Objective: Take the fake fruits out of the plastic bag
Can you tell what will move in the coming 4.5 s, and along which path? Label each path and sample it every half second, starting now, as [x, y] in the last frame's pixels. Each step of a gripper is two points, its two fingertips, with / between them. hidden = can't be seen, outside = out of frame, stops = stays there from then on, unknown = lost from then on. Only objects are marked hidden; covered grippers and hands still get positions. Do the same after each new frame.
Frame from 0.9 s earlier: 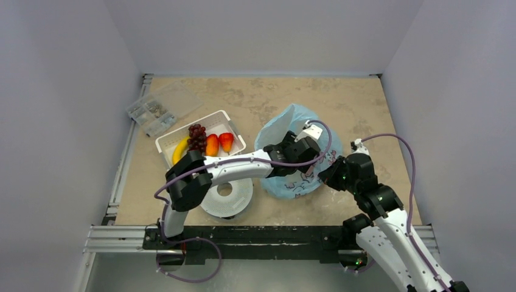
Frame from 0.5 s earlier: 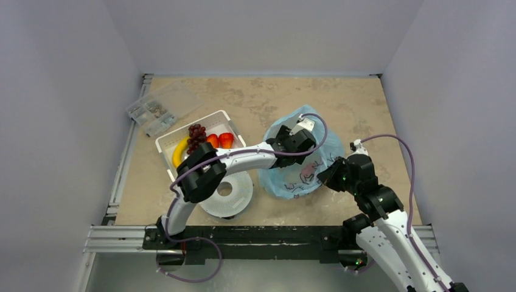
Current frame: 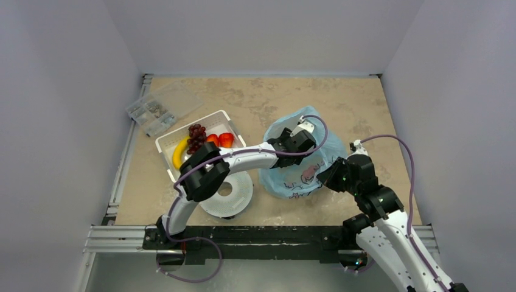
light blue plastic bag: [302, 152] [304, 152] [304, 152] [304, 152] [304, 151] [304, 149] [313, 148] [353, 153] [373, 167] [379, 169]
green fake avocado: hidden hidden [286, 156] hidden hidden [182, 169] stops
robot's left gripper: [284, 147]/[296, 153] [288, 145]/[301, 152] [275, 153]/[287, 162] [194, 141]/[210, 143] [172, 165]/[187, 164] [174, 167]/[193, 164] [172, 165]/[197, 158] [179, 154]/[204, 148] [164, 141]/[187, 139] [133, 140]/[154, 145]
robot's right gripper: [318, 176]/[318, 176] [320, 175]/[320, 175] [323, 176]/[323, 176] [323, 176]/[323, 176] [322, 174]/[322, 174] [323, 171]/[323, 171] [345, 163]/[345, 163] [358, 152]/[376, 168] [374, 139]/[400, 153] [400, 126]/[430, 136]

